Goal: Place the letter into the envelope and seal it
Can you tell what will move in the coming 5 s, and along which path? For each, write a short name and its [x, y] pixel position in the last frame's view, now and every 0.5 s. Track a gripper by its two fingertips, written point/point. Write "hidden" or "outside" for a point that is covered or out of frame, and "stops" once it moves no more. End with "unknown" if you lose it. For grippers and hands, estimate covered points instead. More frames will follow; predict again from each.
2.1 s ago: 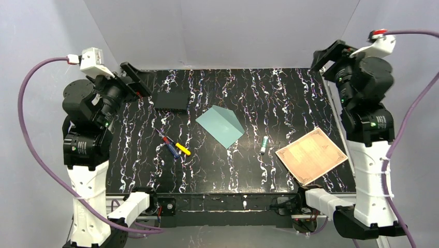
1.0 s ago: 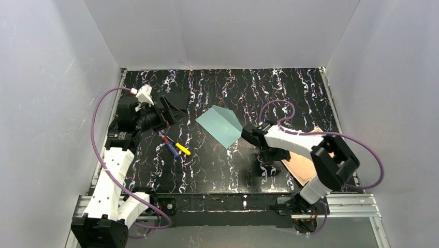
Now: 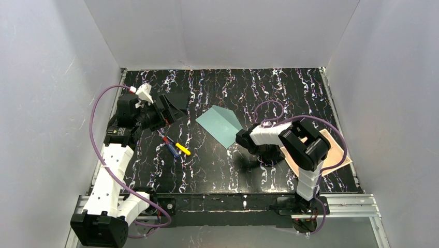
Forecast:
tan paper letter: [316, 157] [302, 152] [294, 150] [297, 150] [293, 141] [266, 110] [244, 114] [233, 121] [229, 121] [222, 122] [220, 128]
robot's left gripper: [169, 120]/[184, 113] [169, 119]/[184, 112] [204, 145]/[218, 141] [200, 143]/[216, 139] [198, 139]/[214, 135] [208, 116]/[226, 117] [216, 102]/[232, 116] [223, 108]/[228, 114] [220, 109]/[220, 109] [216, 110]/[216, 110] [207, 113]/[207, 113]
robot's right gripper: [284, 156]/[285, 156] [272, 135]/[272, 135] [267, 130]/[278, 131] [268, 154]/[279, 151] [278, 147]/[278, 147] [271, 95]/[271, 95] [244, 96]/[244, 96] [237, 104]/[237, 104] [234, 86]/[247, 98] [229, 97]/[244, 89] [228, 112]/[235, 101]

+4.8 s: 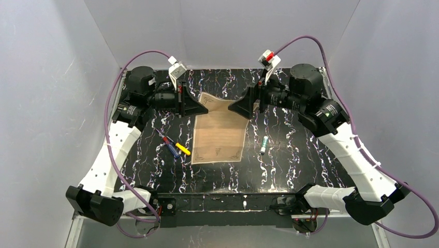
tan paper letter: [220, 130] [219, 124] [217, 118] [216, 110] [213, 105] [210, 105] [212, 115] [213, 125] [210, 131] [209, 130] [214, 107]
robot's left gripper: [209, 110]/[209, 110] [204, 111]/[204, 111] [201, 109]/[201, 115] [200, 109]/[200, 110] [200, 105]/[200, 105] [201, 100]/[202, 100] [200, 108]/[200, 108] [200, 114]/[200, 114] [199, 119]/[199, 120] [198, 119]/[198, 119] [185, 97]/[196, 105]
robot's right gripper: [228, 106]/[240, 94] [230, 112]/[232, 110] [232, 101]/[232, 101] [231, 96]/[231, 96] [230, 94]/[230, 94] [227, 111]/[230, 98] [222, 94]/[226, 92] [223, 107]/[232, 96] [217, 113]/[219, 106] [216, 115]/[216, 112] [219, 99]/[219, 99]

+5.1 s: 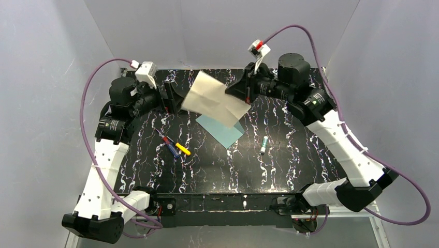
tan paper letter: [215, 99] [217, 101] [211, 118] [206, 112] [212, 100] [210, 90] [208, 67] [207, 58] [205, 57] [205, 52] [204, 54]
robot's left gripper: [169, 96]/[187, 98] [176, 91]/[192, 98] [197, 99]/[199, 105] [198, 106]/[197, 108] [194, 102]/[194, 102] [192, 85]/[193, 94] [189, 70]/[190, 69] [185, 62]/[181, 62] [189, 62]/[185, 62] [203, 64]/[197, 63] [203, 65]/[200, 65]
robot's right gripper: [225, 90]/[225, 90] [222, 93]/[222, 93] [216, 107]/[216, 107] [213, 99]/[213, 99] [219, 85]/[219, 85] [218, 82]/[218, 82] [226, 59]/[226, 59] [227, 51]/[227, 51] [220, 53]/[220, 53] [222, 46]/[222, 46] [221, 48]/[221, 48]

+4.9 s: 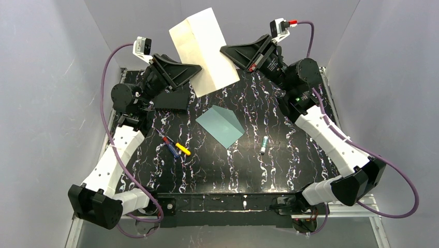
tan paper letter: [204, 53] [205, 59] [207, 68] [210, 78] [208, 84] [206, 87] [207, 85] [207, 82] [206, 83] stops
robot's left gripper: [203, 65]/[201, 65] [199, 60]/[197, 60] [201, 64]/[201, 64] [208, 76]/[208, 76] [210, 80]/[210, 80] [212, 83]/[212, 83] [213, 84]/[213, 84] [206, 83]/[208, 82] [203, 83]/[206, 85] [204, 85]/[205, 85] [204, 81]/[204, 81]
robot's right gripper: [221, 47]/[221, 47] [225, 53]/[225, 53] [227, 60]/[233, 62] [224, 71]/[230, 71] [214, 77]/[220, 76] [210, 73]/[214, 73] [210, 71]/[210, 71] [212, 66]/[212, 66] [211, 66]/[211, 66] [207, 69]/[207, 69] [208, 85]/[208, 85]

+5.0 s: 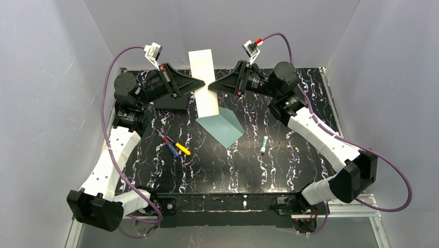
tan paper letter: [204, 83] [203, 79] [209, 64] [211, 57] [212, 58] [215, 62] [215, 54] [216, 59] [230, 86] [227, 121] [224, 128]
robot's left gripper: [204, 81]/[204, 81] [203, 77]/[204, 77] [204, 83]/[204, 81] [208, 83]/[208, 83] [208, 89]/[208, 89] [207, 92]/[207, 94] [211, 79]/[211, 79] [207, 80]/[207, 80] [214, 98]/[214, 99] [212, 128]/[212, 128] [204, 132]/[204, 133]
robot's right gripper: [208, 86]/[209, 85] [207, 90]/[207, 90] [211, 71]/[211, 71] [210, 67]/[210, 67] [217, 51]/[217, 51] [225, 42]/[225, 42] [228, 38]/[228, 38] [232, 45]/[232, 45] [250, 47]/[253, 49] [220, 96]/[226, 82] [212, 138]/[215, 124]

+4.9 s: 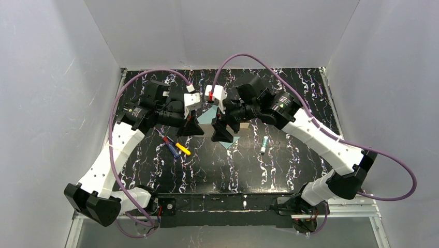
tan paper letter: [224, 128] [223, 131] [227, 126] [230, 112] [232, 108] [235, 117] [233, 119] stops
robot's left gripper: [205, 132]/[205, 133] [203, 133]/[203, 134] [183, 111]/[198, 128] [188, 124]/[205, 124] [202, 129]/[216, 122] [200, 126]/[213, 121] [203, 128]/[216, 122] [205, 131]/[212, 127] stops
robot's right gripper: [211, 139]/[214, 123] [216, 130]/[216, 130] [221, 123]/[221, 123] [231, 103]/[231, 103] [228, 101]/[228, 101] [235, 112]/[235, 112] [236, 115]/[236, 115] [232, 117]/[232, 117] [231, 117]/[232, 117] [229, 120]/[229, 120] [230, 114]/[230, 114]

